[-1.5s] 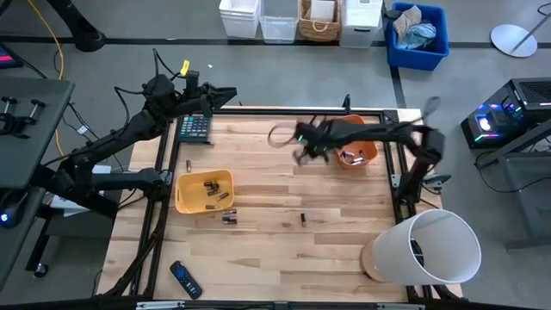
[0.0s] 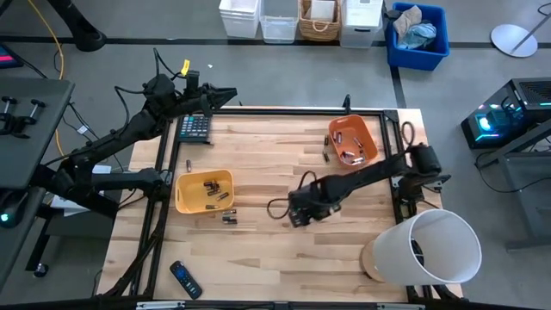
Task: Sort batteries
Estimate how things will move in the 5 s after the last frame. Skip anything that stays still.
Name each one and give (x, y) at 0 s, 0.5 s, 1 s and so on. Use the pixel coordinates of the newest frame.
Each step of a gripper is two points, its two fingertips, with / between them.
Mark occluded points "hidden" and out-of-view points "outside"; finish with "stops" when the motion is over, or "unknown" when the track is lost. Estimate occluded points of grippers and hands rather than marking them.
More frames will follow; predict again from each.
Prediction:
black and copper battery: (325, 157) (325, 157) (325, 157) (325, 157) (325, 157) (325, 157) (325, 157) hidden hidden hidden (222, 181)
robot's left gripper: (236, 90)/(237, 92) (237, 95)/(237, 97) (226, 83)/(223, 86) (222, 80)/(219, 83) (221, 77)/(218, 80) stops
robot's right gripper: (304, 223)/(314, 219) (296, 223)/(305, 219) (249, 173)/(250, 172) (221, 177)/(222, 174) (241, 164)/(243, 157) (308, 150)/(314, 145) (322, 155)/(330, 152) (320, 164)/(323, 162) (318, 152)/(319, 151) (283, 161)/(284, 161) (223, 181)/(224, 180)

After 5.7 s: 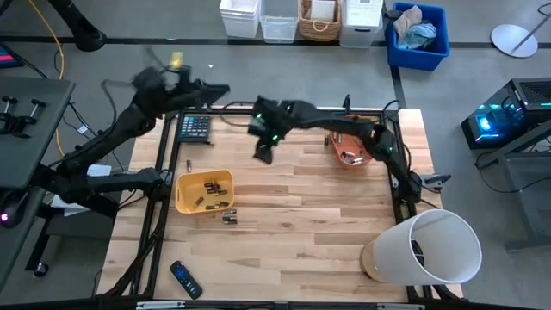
black and copper battery: (199, 201) (189, 194) stops
black and copper battery: (189, 166) (189, 166) (189, 166) (189, 166) hidden hidden (232, 145) hidden hidden (211, 201) (211, 201)
robot's left gripper: (229, 86)/(229, 88) (198, 144)/(203, 146) (189, 162)/(194, 162) (183, 164)/(187, 163) (184, 169)/(188, 168) (207, 146)/(209, 146) (235, 138)/(236, 138) (207, 184)/(208, 185) (211, 139)/(219, 147) (208, 134)/(211, 143) (211, 134)/(212, 144)
robot's right gripper: (253, 158)/(255, 148) (275, 135)/(279, 125) (279, 130)/(282, 120) (277, 129)/(280, 119) (277, 128)/(279, 119) (278, 118)/(281, 109) (287, 105)/(292, 96) (288, 108)/(294, 98) (288, 107)/(293, 97) (285, 106)/(291, 96) (283, 110)/(288, 99)

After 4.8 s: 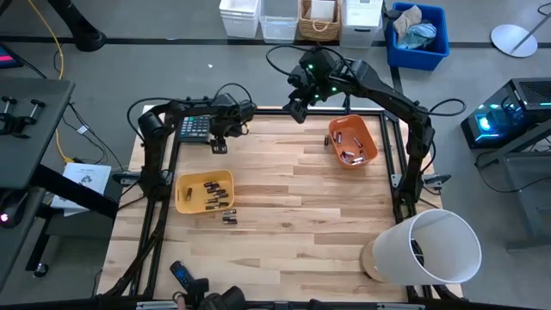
robot's left gripper: (212, 134)/(212, 144) (210, 138)/(210, 147) (209, 146)/(209, 147) (231, 141)/(231, 142) (206, 180)/(207, 183) (213, 200)/(211, 213) (230, 223)/(227, 235) (229, 222)/(229, 232) (229, 225)/(229, 233) (224, 241)/(224, 242) (209, 187)/(210, 191)

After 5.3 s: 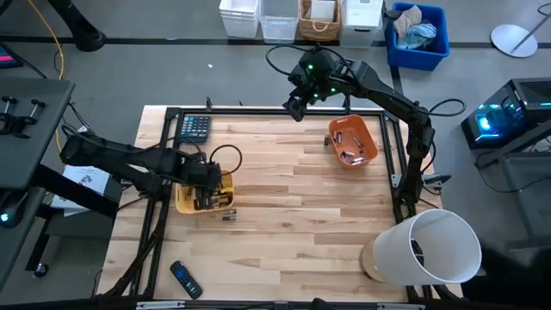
robot's left gripper: (211, 179)/(213, 190) (224, 168)/(226, 181) (234, 186)/(233, 199) (294, 142)/(301, 149) (317, 139)/(326, 142) (318, 133)/(328, 136) (319, 148)/(326, 153) (288, 126)/(295, 133) (244, 135)/(250, 139) (241, 140)/(247, 145) (239, 136)/(245, 140)
robot's right gripper: (284, 106)/(290, 96) (297, 139)/(302, 129) (300, 139)/(306, 127) (308, 113)/(316, 102) (309, 100)/(318, 91) (307, 98)/(317, 90) (307, 94)/(317, 85) (333, 86)/(345, 80) (319, 115)/(327, 109) (310, 132)/(317, 127) (319, 144)/(326, 140)

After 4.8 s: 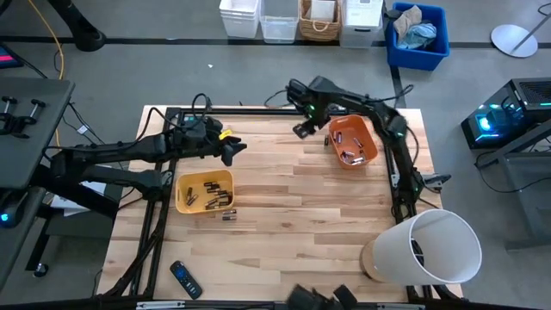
black and copper battery: (326, 140) (326, 140) (326, 140) hidden hidden (236, 176) hidden hidden hidden (226, 200) (226, 200)
robot's left gripper: (241, 140)/(246, 145) (236, 125)/(242, 129) (236, 126)/(242, 129) (237, 127)/(243, 130) (236, 125)/(239, 128) (212, 105)/(213, 110) (212, 105)/(213, 109) (213, 106)/(213, 110) (214, 109)/(214, 113) (214, 108)/(213, 110) (211, 104)/(210, 106)
robot's right gripper: (312, 134)/(319, 129) (310, 144)/(318, 140) (322, 141)/(330, 138) (319, 141)/(327, 141) (313, 148)/(315, 148) (247, 174)/(247, 173) (219, 189)/(220, 187) (222, 189)/(223, 180) (226, 221)/(226, 208) (230, 232)/(230, 222) (229, 227)/(229, 217)

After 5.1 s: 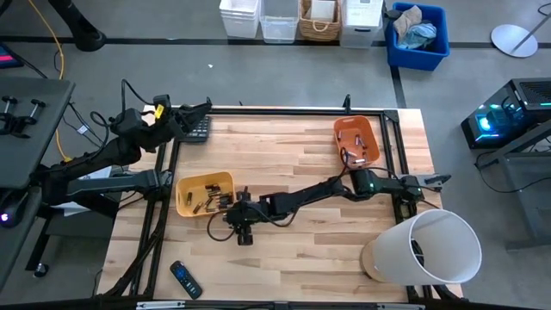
black battery: (223, 206) (223, 206) (223, 206) (223, 206) (223, 206) (223, 206) (223, 206) hidden hidden hidden (226, 183)
black and copper battery: (189, 199) (189, 199) (189, 199) (189, 199) (189, 199) (189, 199) (189, 199) hidden hidden hidden (193, 176)
black and copper battery: (208, 203) (208, 203) (208, 203) (208, 203) (208, 203) (208, 203) (208, 203) hidden hidden hidden (212, 181)
black and copper battery: (226, 200) (226, 200) hidden hidden (226, 200) (226, 200) (226, 200) hidden hidden hidden (227, 177)
black and copper battery: (229, 220) (228, 220) hidden hidden (232, 195) (232, 195) (232, 193) (233, 185) (234, 176) (234, 171) (234, 171)
yellow plastic bin: (205, 194) (205, 194) (205, 194) (205, 194) (205, 194) (205, 194) (205, 192) (206, 184) (208, 176) (208, 171) (208, 171)
robot's left gripper: (211, 104)/(210, 106) (212, 104)/(210, 107) (212, 105)/(210, 107) (212, 105)/(211, 107) (219, 119)/(220, 125) (222, 201)/(222, 201) (210, 244)/(210, 244) (210, 221)/(210, 221) (214, 202)/(214, 202) (215, 191)/(215, 191) (233, 217)/(233, 219)
robot's right gripper: (229, 226)/(229, 216) (234, 224)/(234, 220) (221, 209)/(221, 207) (223, 202)/(225, 189) (246, 204)/(246, 203) (279, 156)/(279, 156) (307, 123)/(307, 123) (316, 118)/(316, 118) (318, 121)/(318, 121) stops

